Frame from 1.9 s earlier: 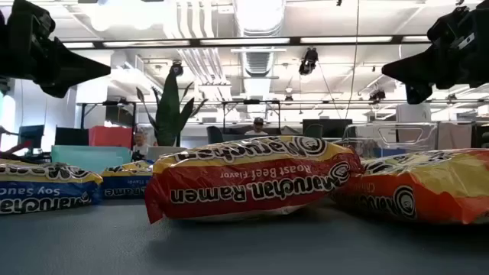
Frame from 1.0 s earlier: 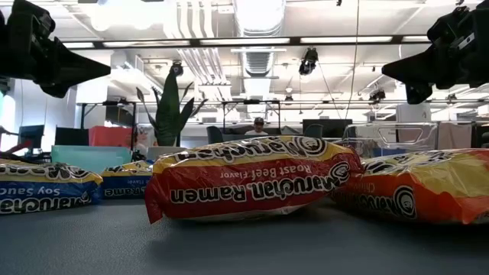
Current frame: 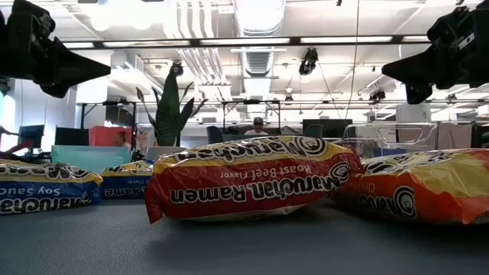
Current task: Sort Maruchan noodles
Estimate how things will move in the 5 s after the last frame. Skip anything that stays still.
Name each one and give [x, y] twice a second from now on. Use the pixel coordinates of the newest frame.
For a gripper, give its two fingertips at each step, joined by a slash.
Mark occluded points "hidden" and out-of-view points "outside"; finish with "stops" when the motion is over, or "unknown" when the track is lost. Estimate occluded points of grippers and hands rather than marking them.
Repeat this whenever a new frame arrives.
robot's left gripper: [109, 71]/[109, 71] [109, 71]/[109, 71] [109, 71]/[109, 71] [109, 71]/[109, 71] [109, 68]/[109, 68] [110, 64]/[110, 64] [110, 40]/[110, 40] [124, 4]/[124, 4] outside [164, 36]/[164, 36] [157, 106]/[156, 104]
robot's right gripper: [384, 85]/[384, 85] [384, 85]/[384, 85] [384, 85]/[384, 85] [384, 84]/[384, 84] [381, 48]/[381, 48] outside outside [344, 7]/[344, 7] outside outside outside

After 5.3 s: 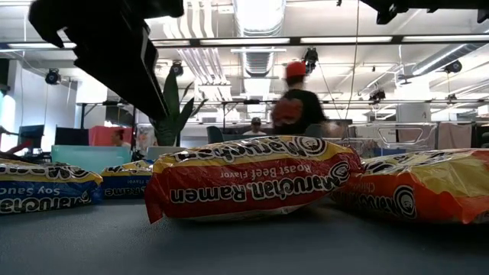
blue soy sauce ramen packet: [162, 180] [162, 180] [162, 180] [160, 179] [159, 177] [158, 178] [158, 179] [158, 179] [158, 179] [161, 177] [167, 171]
robot's left gripper: [167, 118]/[163, 120] [174, 147]/[167, 155] [168, 166]/[162, 176] [167, 172]/[164, 179] [164, 172]/[164, 172] [164, 129]/[164, 129] [119, 123]/[119, 123] [107, 153]/[118, 141] [102, 186]/[130, 161] [114, 178]/[139, 153] [127, 167]/[148, 143]
robot's right gripper: outside outside outside outside outside outside outside [300, 30]/[300, 30] [260, 60]/[260, 60] [233, 116]/[233, 116] [219, 140]/[219, 140]

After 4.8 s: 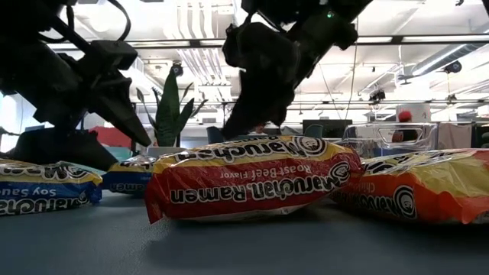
blue soy sauce ramen packet: [165, 174] [171, 166] [166, 173] [162, 178] [162, 178] [175, 172] [189, 166] [195, 162] [198, 160] [198, 157] [197, 132]
robot's left gripper: [124, 171]/[146, 146] [137, 158]/[156, 132] [141, 149]/[160, 122] [106, 183]/[128, 161] [125, 177]/[147, 154] [138, 182]/[160, 159] [156, 171]/[177, 145] [176, 146]/[192, 120] [177, 159]/[188, 144] [181, 149]/[185, 143] [184, 129]/[188, 122]
robot's right gripper: [223, 135]/[223, 135] [208, 148]/[208, 148] [207, 171]/[207, 171] [208, 173]/[208, 173] [207, 172]/[207, 172] [230, 150]/[230, 150] [237, 172]/[237, 172] [241, 177]/[241, 177] [239, 178]/[239, 178] [237, 170]/[237, 170] [242, 113]/[242, 114]

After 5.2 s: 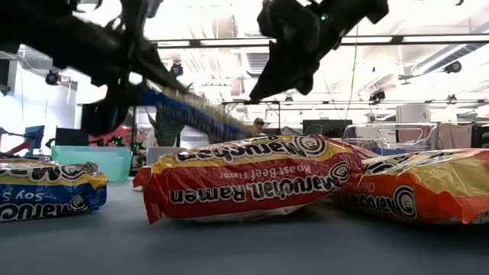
blue soy sauce ramen packet: [197, 117] [194, 27] [136, 30] [97, 58] [89, 82] [83, 102] [80, 109] [79, 118] [76, 128] [73, 136] [73, 144]
robot's left gripper: [186, 100]/[189, 93] [176, 20]/[177, 12] [128, 21]/[130, 17] [96, 33]/[99, 32] [83, 75]/[86, 76] [82, 81]/[85, 82] [77, 88]/[81, 89] [78, 97]/[82, 98] [75, 109]/[80, 111] [70, 116]/[76, 117] [69, 118]/[74, 119]
robot's right gripper: [253, 97]/[253, 97] [269, 70]/[269, 70] [270, 59]/[270, 59] [269, 63]/[269, 63] [270, 64]/[270, 64] stops

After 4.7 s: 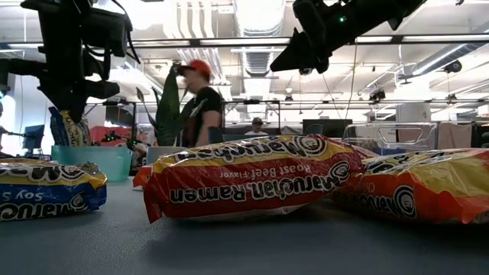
orange chicken ramen packet: [180, 176] [180, 176] [180, 176] [180, 176] [180, 176] [180, 176] [180, 176] [180, 176] [175, 173] [171, 168] [176, 162]
robot's left gripper: [68, 118]/[73, 119] [67, 117]/[76, 120] [83, 101]/[96, 103] [144, 70]/[149, 66] [159, 109]/[158, 111] [159, 113]/[159, 113] [153, 148]/[153, 148] [148, 171]/[148, 171] [136, 184]/[136, 184] [136, 184]/[136, 184] [140, 179]/[140, 179]
robot's right gripper: [271, 67]/[271, 67] [271, 67]/[271, 67] [271, 67]/[271, 67] [273, 70]/[273, 71] [264, 91]/[264, 91] [226, 90]/[226, 90] [217, 115]/[221, 120] [210, 139]/[226, 151] [194, 158]/[214, 174] [186, 148]/[202, 165] [189, 147]/[196, 155]

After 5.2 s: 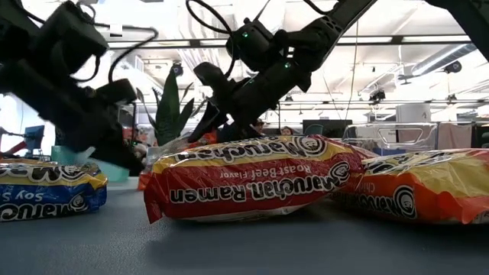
orange chicken ramen packet: [179, 159] [196, 133] [220, 93] [244, 82] [247, 88] [249, 108] [250, 138] [251, 155] stops
robot's left gripper: [145, 167]/[145, 168] [155, 123]/[155, 122] [157, 92]/[158, 90] [165, 58]/[168, 56] [166, 38]/[171, 37] [163, 45]/[168, 45] stops
robot's right gripper: [193, 142]/[200, 150] [209, 116]/[214, 124] [233, 75]/[239, 82] [253, 68]/[258, 70] [255, 82]/[259, 81] [257, 99]/[259, 96] [261, 130]/[261, 125] [259, 138]/[260, 131] [256, 126]/[259, 120] [258, 123]/[260, 124] [253, 125]/[254, 125]

